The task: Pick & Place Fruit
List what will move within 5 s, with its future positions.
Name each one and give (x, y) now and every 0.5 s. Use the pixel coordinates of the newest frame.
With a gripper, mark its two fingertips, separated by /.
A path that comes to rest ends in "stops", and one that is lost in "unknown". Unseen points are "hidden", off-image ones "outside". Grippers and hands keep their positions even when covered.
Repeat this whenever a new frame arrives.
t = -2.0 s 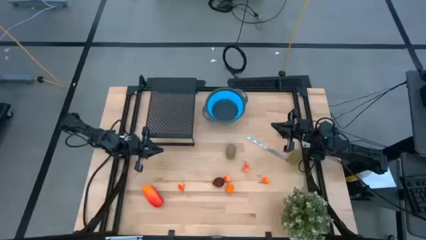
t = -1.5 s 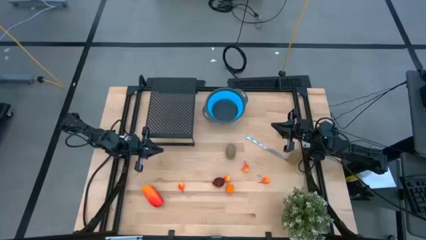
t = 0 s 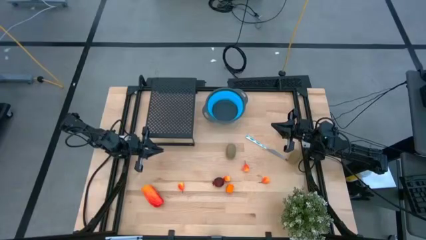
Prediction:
robot's right gripper: (268, 127)/(268, 127) (269, 131)/(269, 131) (252, 123)/(252, 123) (242, 122)/(242, 122) (241, 118)/(241, 118) (243, 97)/(245, 95) (233, 91)/(235, 83) (231, 91)/(234, 81) (230, 94)/(232, 84) (230, 94)/(232, 85) (229, 98)/(230, 89)

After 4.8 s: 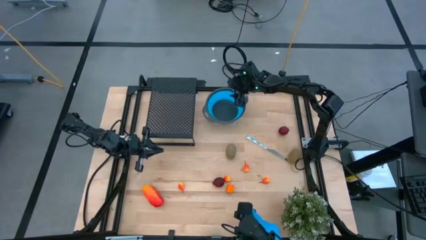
blue and gray colander: (225, 105) (225, 105) (226, 106) (226, 106) (227, 107) (226, 107) (224, 107) (224, 107) (228, 95) (229, 98) (229, 102)
robot's right gripper: (229, 95)/(231, 86) (227, 97)/(229, 88) (225, 94)/(227, 85) (229, 90)/(231, 82) (227, 94)/(229, 86) (227, 94)/(228, 88) (228, 92)/(228, 91) (228, 91)/(229, 90) (235, 79)/(236, 78) (239, 79)/(239, 79) (234, 89)/(234, 89)

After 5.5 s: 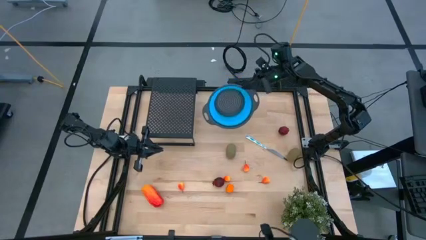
blue and gray colander: (230, 106) (229, 119) (225, 122) (222, 124) (219, 122) (219, 121) (220, 121) (215, 123) (205, 120) (195, 107) (185, 94)
robot's left gripper: (163, 150)/(163, 151) (162, 147)/(162, 148) (172, 150)/(171, 153) (192, 139)/(193, 150) (196, 131)/(198, 140) (197, 133)/(198, 134) (198, 134)/(198, 134) (194, 129)/(194, 129) (186, 119)/(186, 119) (172, 99)/(172, 99) (160, 80)/(160, 80)
robot's right gripper: (242, 87)/(242, 87) (240, 96)/(240, 96) (234, 101)/(234, 101) (231, 102)/(231, 102) (231, 102)/(231, 102) (228, 103)/(228, 103) (229, 103)/(228, 102) (231, 106)/(228, 101) (234, 98)/(231, 92) stops

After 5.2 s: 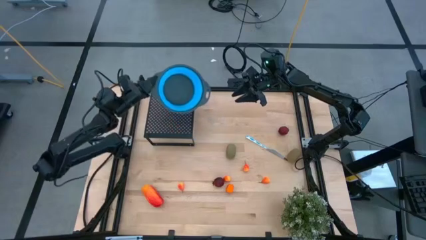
blue and gray colander: (180, 89) (178, 89) (175, 89) (174, 87) (178, 86) (177, 86) (176, 86) (175, 87) (174, 86) stops
robot's right gripper: (235, 100)/(232, 96) (239, 108)/(235, 102) stops

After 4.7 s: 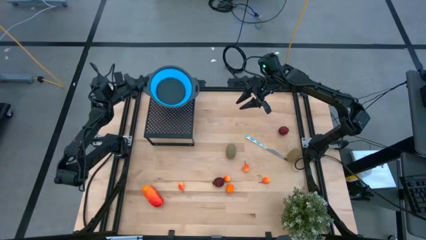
robot's left gripper: (149, 79)/(149, 78) (150, 79)/(150, 78) (149, 78)/(149, 78) (149, 78)/(149, 78) (150, 79)/(149, 77) (151, 83)/(151, 80) (149, 82)/(149, 78) (147, 84)/(147, 80) (147, 85)/(148, 81) (146, 89)/(147, 84) (144, 93)/(145, 89)

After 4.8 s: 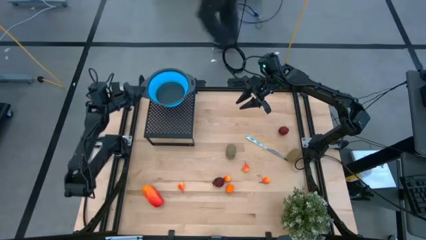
robot's left gripper: (144, 93)/(146, 88) (145, 101)/(146, 98) (145, 113)/(145, 111) (136, 128)/(136, 134) (136, 132)/(137, 142) (136, 128)/(138, 137) (133, 115)/(136, 124) (136, 97)/(138, 106) (149, 86)/(149, 94) (172, 97)/(172, 106) (175, 122)/(177, 130)
robot's right gripper: (239, 108)/(236, 103) (239, 108)/(236, 103) (239, 107)/(236, 103) (237, 107)/(234, 102) (236, 114)/(233, 109) (239, 117)/(237, 112) (241, 108)/(239, 102) stops

